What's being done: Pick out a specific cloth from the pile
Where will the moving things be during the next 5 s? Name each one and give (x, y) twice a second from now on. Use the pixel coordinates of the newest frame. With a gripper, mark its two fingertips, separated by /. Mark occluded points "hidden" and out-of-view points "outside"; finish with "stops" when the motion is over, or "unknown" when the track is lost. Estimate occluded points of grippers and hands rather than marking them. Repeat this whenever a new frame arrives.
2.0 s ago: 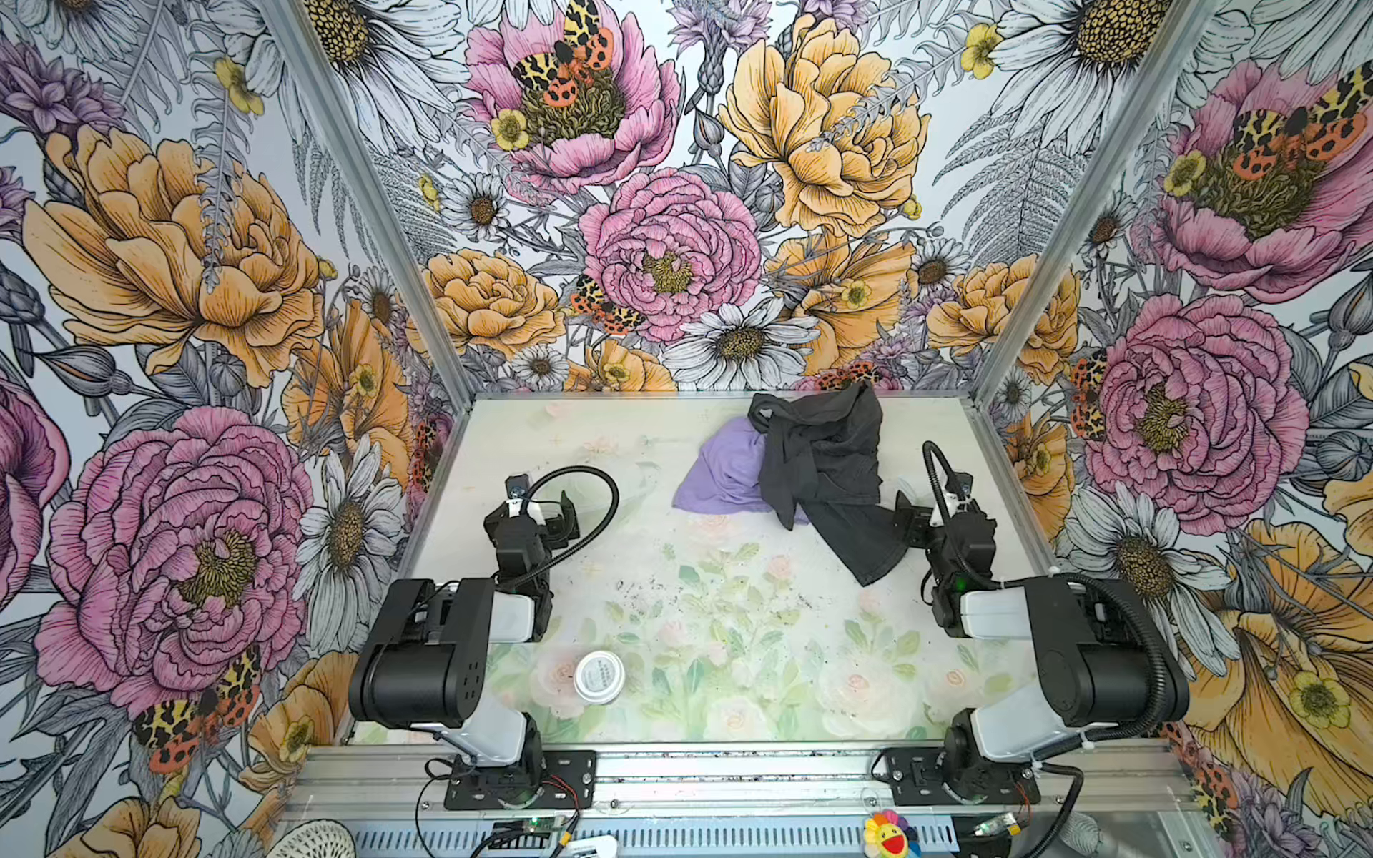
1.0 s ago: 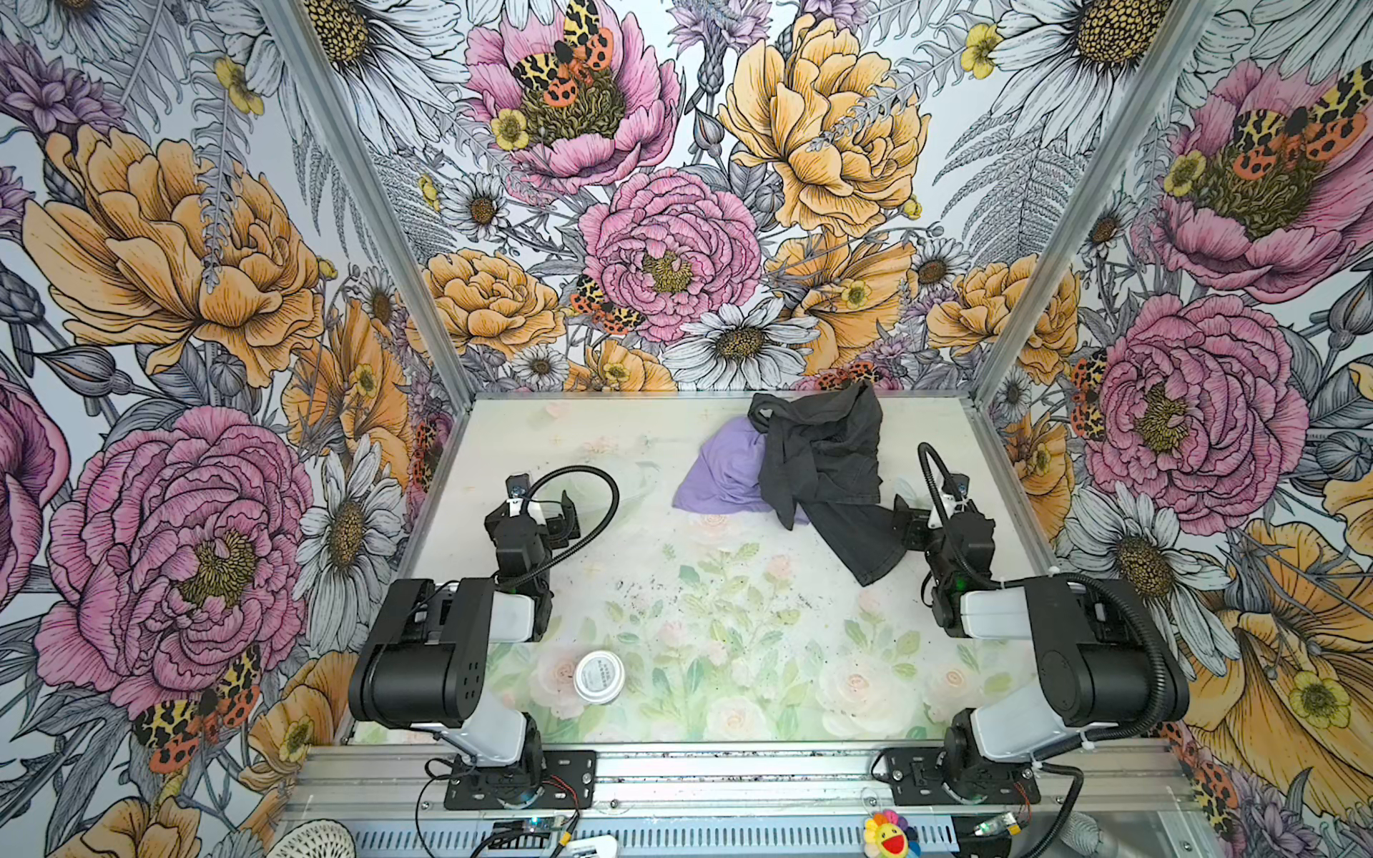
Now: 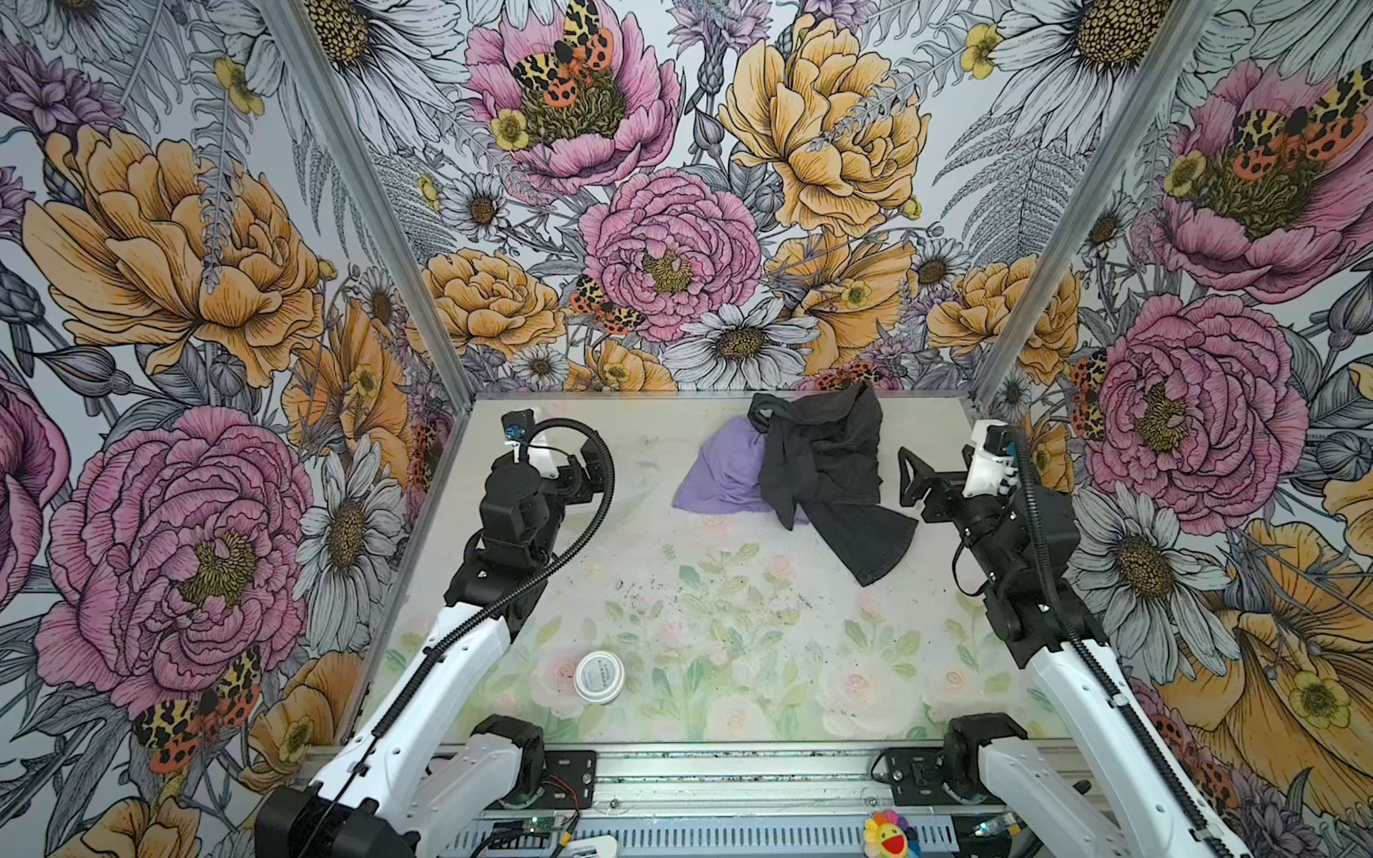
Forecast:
purple cloth: (734, 470) (734, 470) (734, 470) (734, 470) (734, 470) (734, 470) (734, 470) (734, 470) (736, 466) (715, 452) (701, 439)
left gripper: (530, 446)/(592, 438) (583, 434)/(635, 433) (647, 436)/(685, 436) (677, 453)/(712, 449) (689, 464)/(723, 455) (693, 471)/(727, 459) (699, 479)/(731, 465) (712, 464)/(726, 458) (716, 439)/(725, 436) (703, 417)/(712, 415) (687, 399)/(696, 397)
right gripper: (901, 448)/(963, 453) (879, 467)/(930, 454) (877, 473)/(921, 454) (877, 475)/(924, 459) stops

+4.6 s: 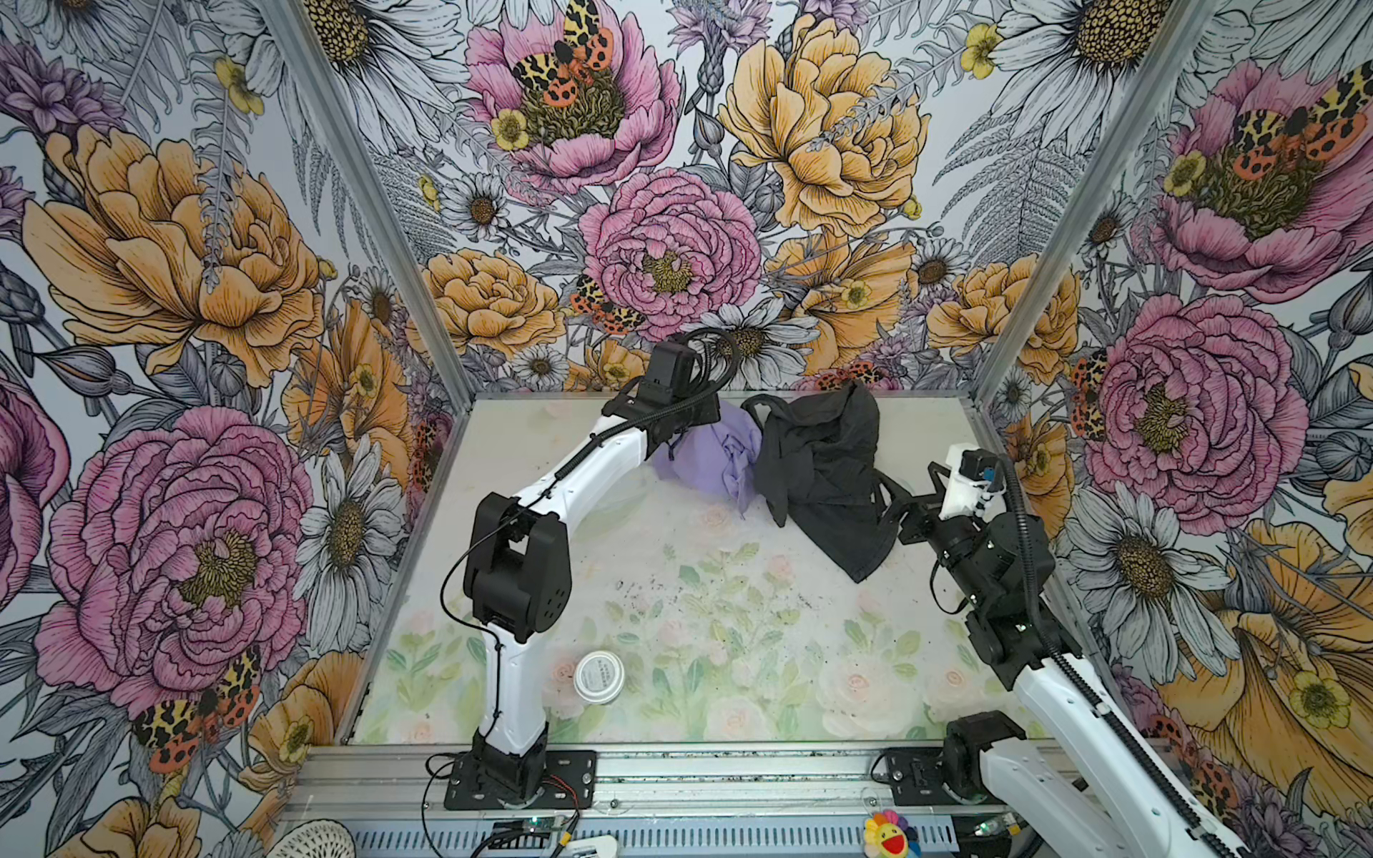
purple cloth: (712, 450) (700, 437) (687, 423) (650, 411) (594, 395) (555, 393) (520, 388) (515, 401) (515, 424) (509, 443) (503, 459)
left gripper: (701, 414)/(710, 412) (685, 396)/(694, 394) (668, 379)/(677, 377) (629, 365)/(638, 363) (572, 350)/(581, 347) (529, 344)/(537, 341) (490, 335)/(498, 333) (488, 349)/(496, 347) (494, 380)/(503, 378) (491, 410)/(499, 408) (490, 422)/(498, 420)

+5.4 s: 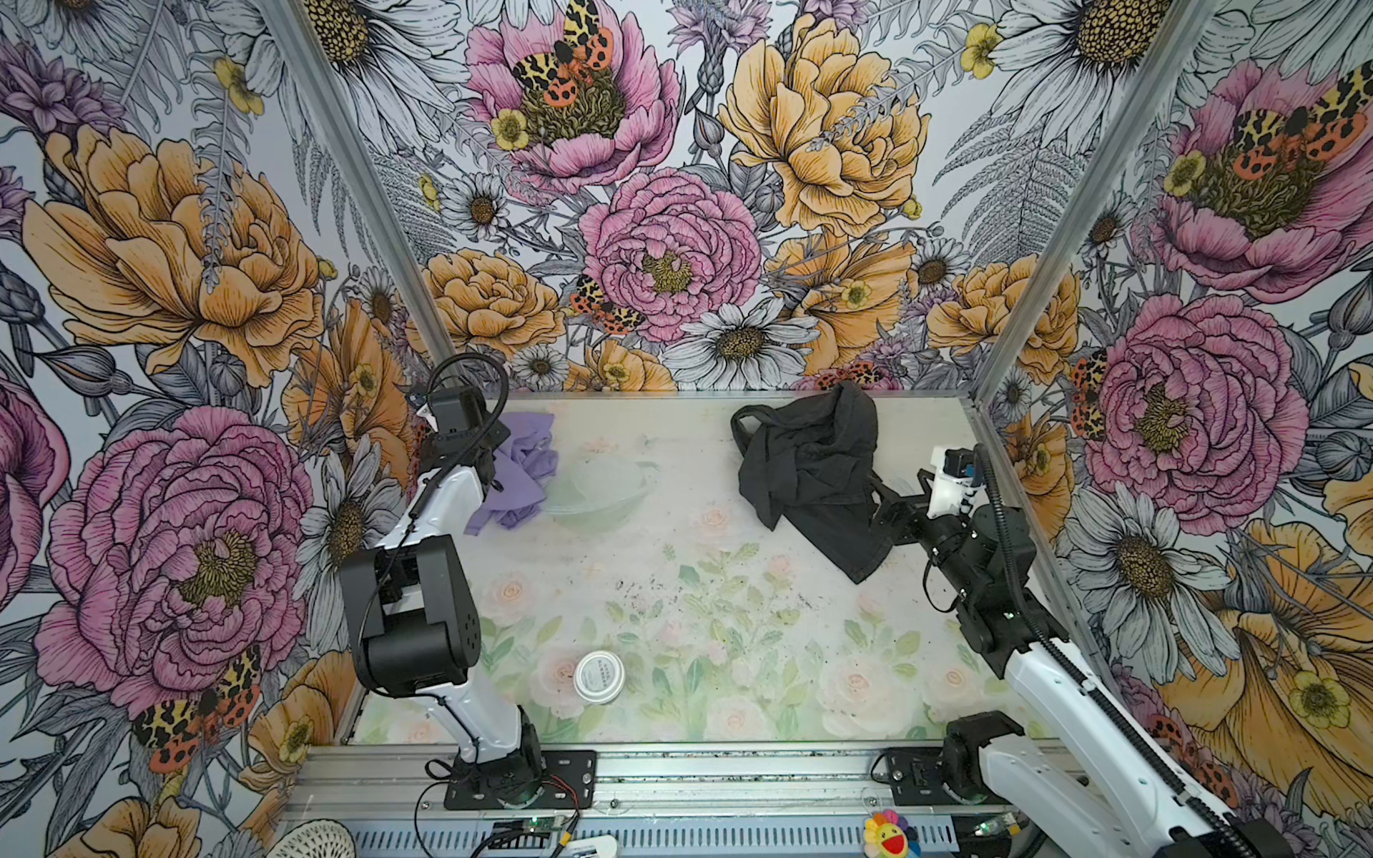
left gripper: (491, 438)/(500, 435) (495, 453)/(507, 449) (491, 469)/(517, 458) (481, 465)/(517, 450) (476, 433)/(528, 416) (491, 416)/(545, 403) (490, 413)/(546, 400) (486, 415)/(542, 402) (484, 423)/(537, 409) (491, 442)/(540, 427) (500, 455)/(547, 440)

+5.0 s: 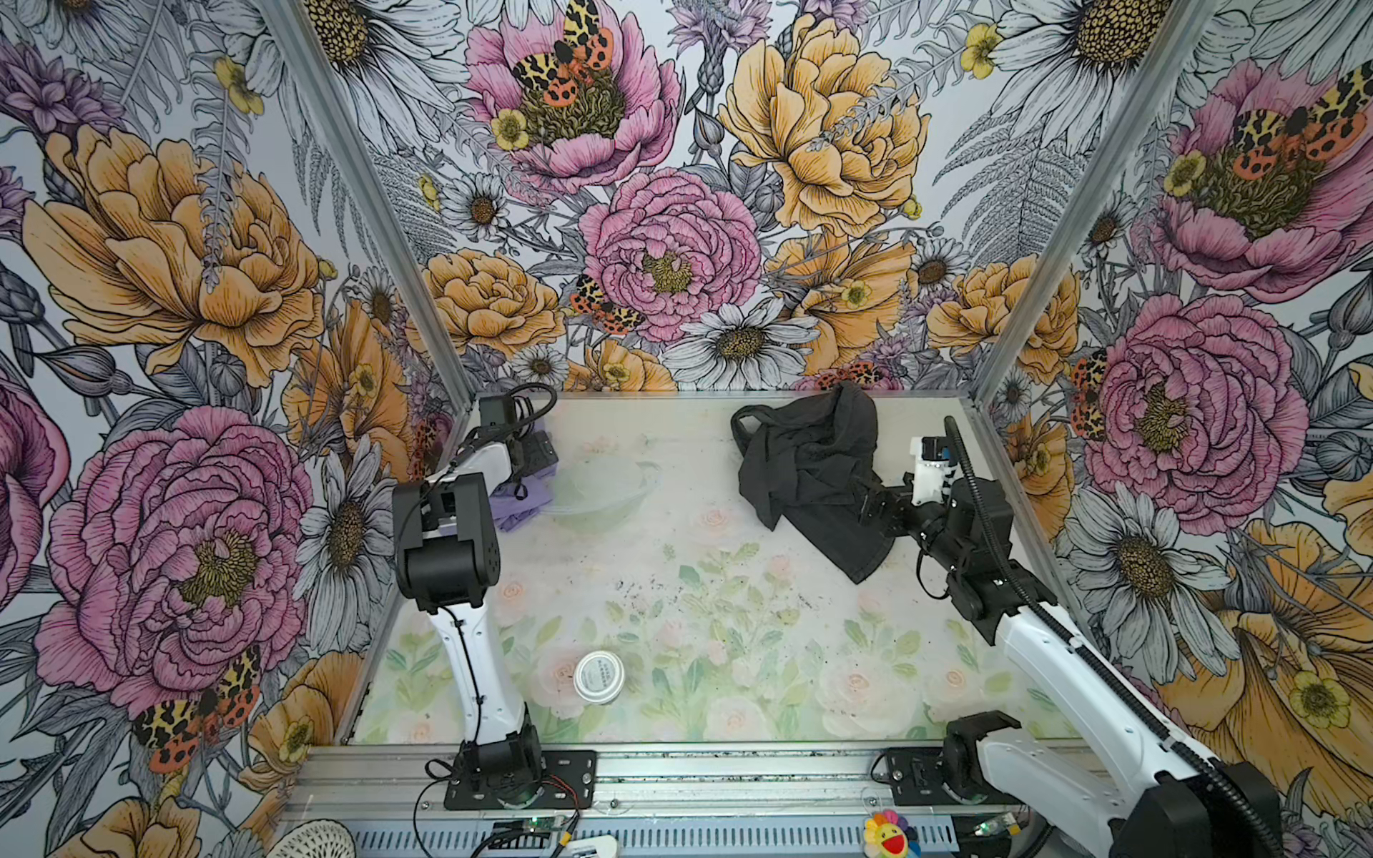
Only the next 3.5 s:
left gripper: (500, 455)/(547, 440) (500, 453)/(547, 438) (496, 418)/(545, 403) (493, 438)/(551, 427) (491, 498)/(553, 483) (483, 495)/(543, 483) (482, 505)/(540, 491) (502, 502)/(560, 491)
right gripper: (865, 485)/(905, 472) (865, 485)/(903, 474) (865, 485)/(903, 474) (865, 487)/(910, 474) (867, 498)/(920, 498) (884, 511)/(940, 511) (888, 506)/(944, 507) (892, 493)/(948, 500)

